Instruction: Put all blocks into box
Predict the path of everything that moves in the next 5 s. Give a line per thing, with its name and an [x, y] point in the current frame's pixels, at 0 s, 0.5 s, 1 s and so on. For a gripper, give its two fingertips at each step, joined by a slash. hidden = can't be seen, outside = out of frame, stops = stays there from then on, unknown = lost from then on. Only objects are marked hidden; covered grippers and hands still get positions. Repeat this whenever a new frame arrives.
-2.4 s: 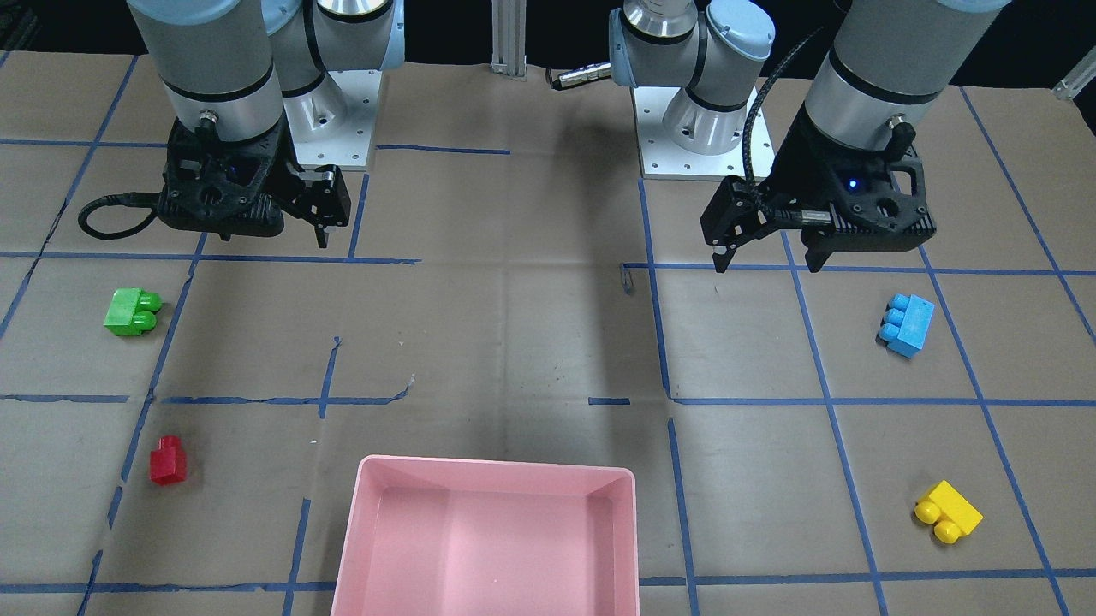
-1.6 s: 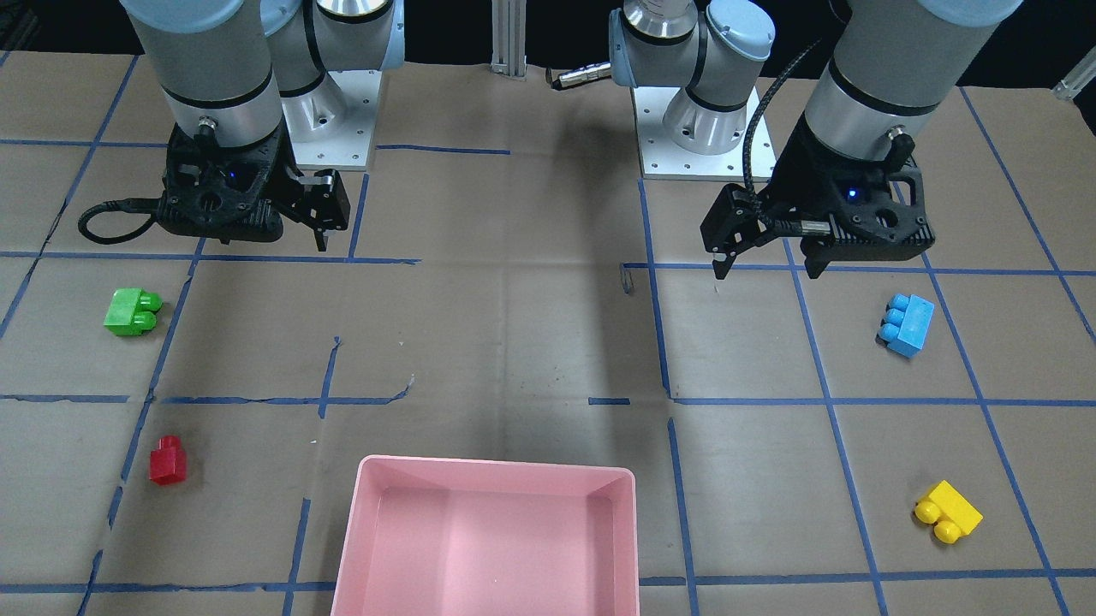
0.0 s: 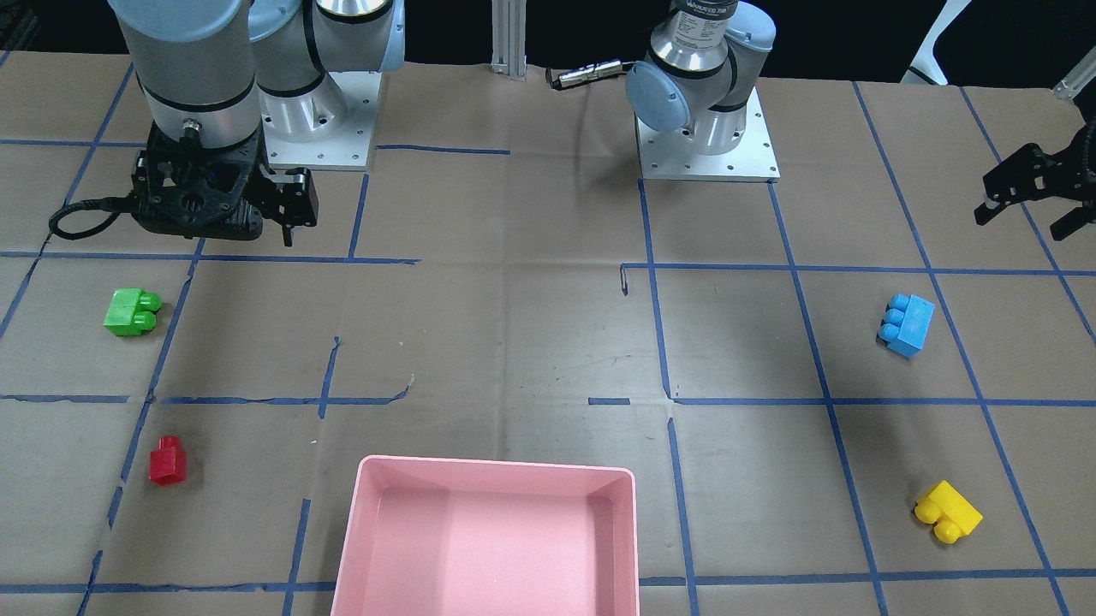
green block: [132, 311] [132, 311] [132, 311] [132, 311] [132, 311] [132, 311] [132, 311] [131, 311] [130, 311] [92, 319] [65, 341]
blue block: [906, 323] [906, 323] [906, 323] [906, 323] [906, 323] [906, 323] [906, 323] [906, 325] [906, 327] [910, 328] [929, 330]
robot's left gripper: [1046, 236]/[976, 221] [1038, 242]/[974, 208] [1014, 273]/[955, 236] [972, 312]/[916, 282] [950, 329]/[898, 301] [939, 335]/[888, 308] [930, 340]/[881, 313] [923, 345]/[876, 318] [919, 345]/[880, 322] [918, 343]/[885, 323] [928, 343]/[894, 324]
robot's right gripper: [284, 239]/[194, 232] [191, 218]/[108, 216] [120, 229]/[46, 230] [137, 272]/[68, 270] [149, 294]/[87, 291] [151, 304]/[90, 305] [163, 305]/[102, 306] [167, 308]/[108, 309] [163, 310]/[116, 311] [136, 314]/[94, 314] [78, 337]/[24, 343]

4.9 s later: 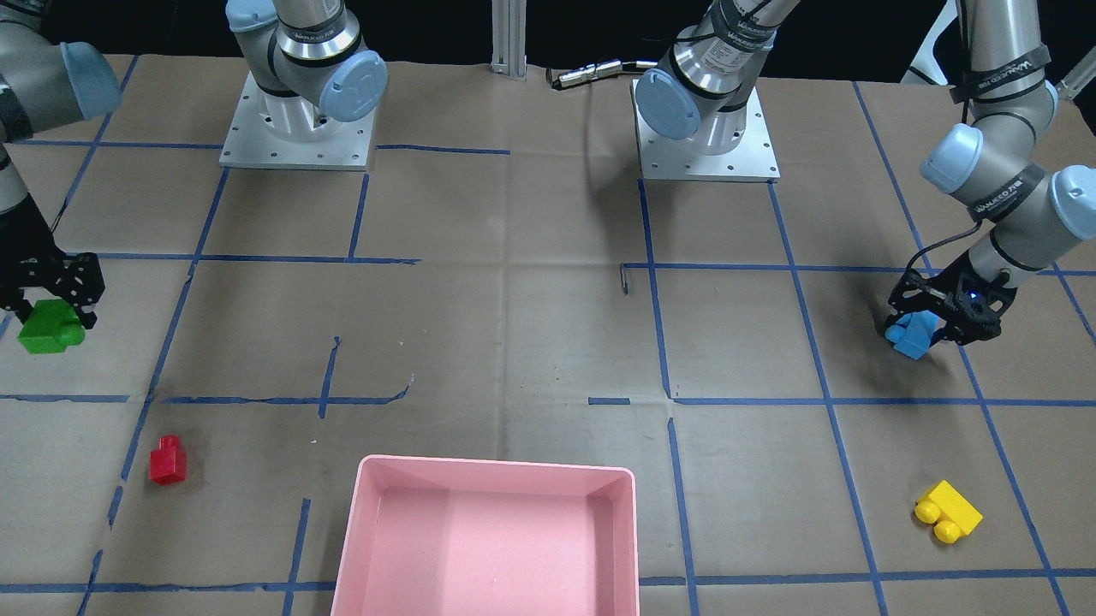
green block: [51, 327] [101, 376] [298, 468] [396, 521] [442, 552] [448, 566] [454, 580] stops
blue block: [915, 330] [967, 330] [1026, 310] [991, 335] [902, 387] [770, 460] [639, 533] [580, 568] [546, 591] [534, 599] [534, 599]
robot's left gripper: [921, 343]/[889, 323] [974, 344]/[935, 326] [1041, 326]/[996, 313] [1016, 337]/[973, 337] [957, 431]/[906, 434] [805, 527]/[750, 532] [657, 566]/[602, 572] [590, 582]/[539, 588] [576, 581]/[506, 587] [668, 540]/[579, 552] [869, 489]/[789, 513]
robot's right gripper: [89, 328]/[39, 330] [133, 367]/[74, 385] [333, 445]/[285, 485] [442, 506]/[403, 552] [470, 526]/[434, 573] [477, 521]/[421, 597] [363, 528]/[287, 597] [213, 471]/[122, 502] [189, 454]/[112, 458] [207, 454]/[138, 456] [199, 461]/[132, 462]

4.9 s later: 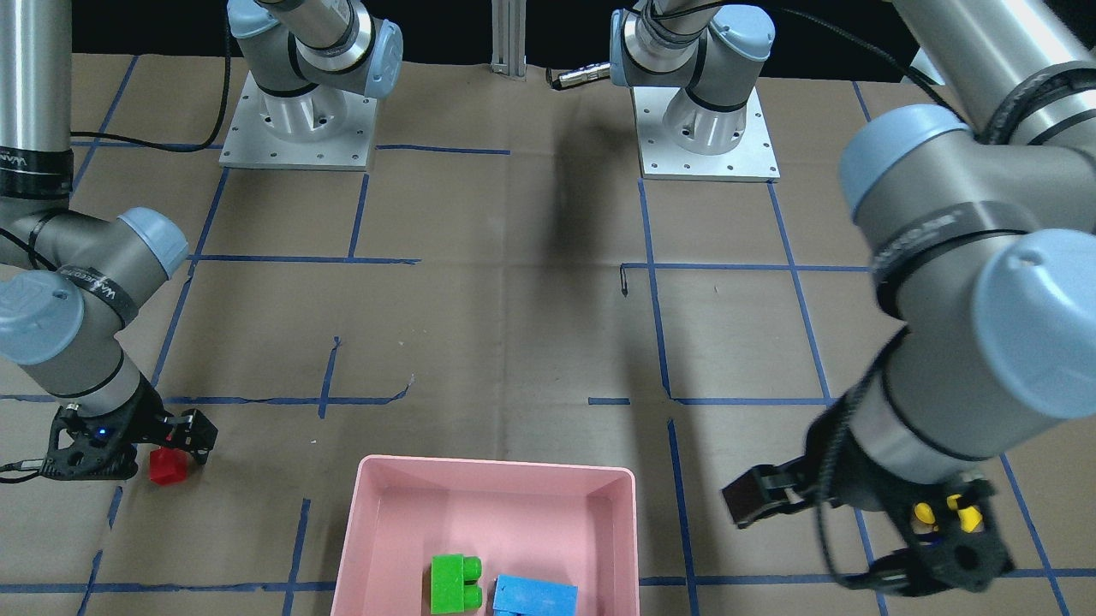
red block: [166, 460] [168, 460] [169, 460] [233, 504] [303, 551] [373, 598] [429, 601] [478, 594] stops
yellow block: [947, 512] [947, 512] [947, 512] [947, 512] [947, 512] [947, 512] [946, 510] [947, 508] [974, 500] [1000, 492] [999, 482]
robot's left gripper: [813, 502]/[728, 520] [1019, 464]/[954, 499] outside/[1090, 482] outside/[1090, 518] [1031, 484]/[1019, 549] [977, 486]/[959, 545] [952, 481]/[931, 534] [945, 483]/[925, 530] [946, 492]/[932, 525] [979, 491]/[963, 524] [1018, 461]/[988, 490]
robot's right gripper: [204, 458]/[137, 459] [193, 467]/[130, 468] [195, 457]/[162, 458] [168, 463]/[140, 466] [163, 525]/[126, 538] [367, 605]/outside outside [500, 575]/[451, 605] [475, 545]/[399, 589] [391, 398]/[308, 432] [352, 200]/[265, 223]

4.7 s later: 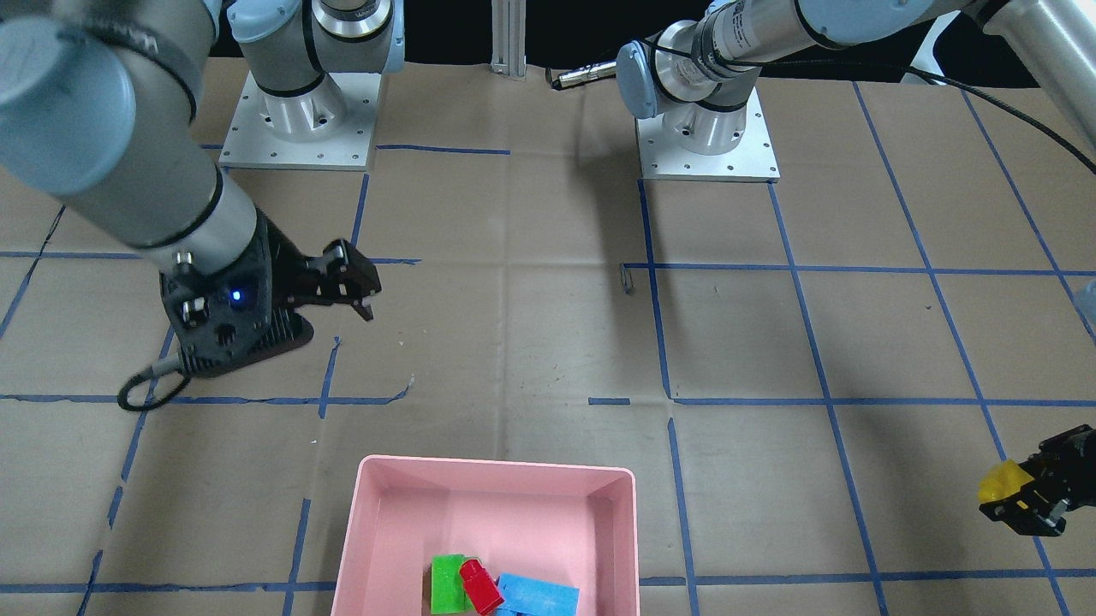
yellow block: [1010, 489] [992, 478] [813, 510] hidden hidden hidden hidden hidden hidden hidden hidden
robot's left gripper: [1004, 479]/[984, 512] [993, 464]/[957, 489] [820, 496]/[773, 518] [618, 562]/[569, 587] [555, 595]/outside [569, 582]/outside [677, 493]/[591, 521] [822, 364]/[734, 376] [816, 287]/[734, 294] [813, 251]/[730, 256] [812, 251]/[729, 256]
robot's right gripper: [368, 315]/[284, 346] [349, 171]/[262, 186] [334, 171]/[252, 174] stops

